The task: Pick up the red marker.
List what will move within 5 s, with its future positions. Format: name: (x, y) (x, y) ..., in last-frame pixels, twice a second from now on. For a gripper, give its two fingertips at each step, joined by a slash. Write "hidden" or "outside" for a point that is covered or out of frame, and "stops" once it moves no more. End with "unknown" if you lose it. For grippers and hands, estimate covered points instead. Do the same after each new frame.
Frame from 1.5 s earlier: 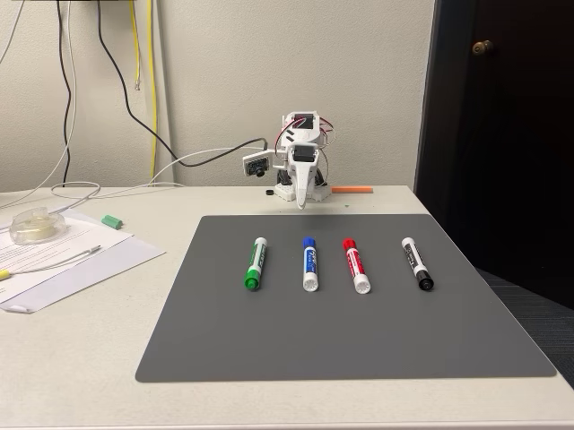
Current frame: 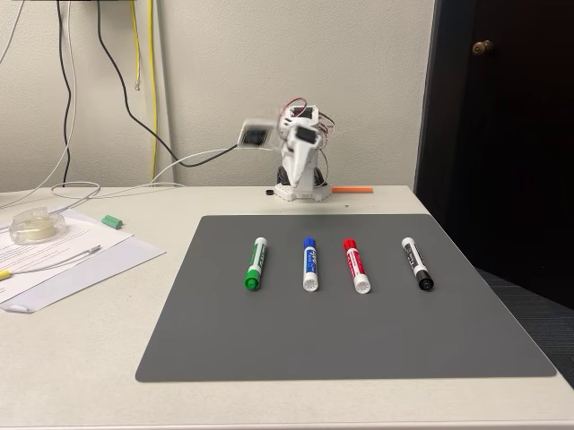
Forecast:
red marker: (356, 265) (356, 265) (356, 265) (356, 265) (356, 265) (356, 265) (356, 265) (354, 261) (352, 256) (336, 223) (301, 146)
white robot gripper: (294, 185)/(296, 187) (291, 176)/(294, 175) (293, 185)/(297, 184) (304, 204)/(312, 204) (325, 234)/(345, 234) (334, 254)/(362, 254) (335, 268)/(369, 267) (338, 265)/(366, 265) (342, 263)/(362, 263) (330, 231)/(343, 229) (294, 156)/(298, 147)

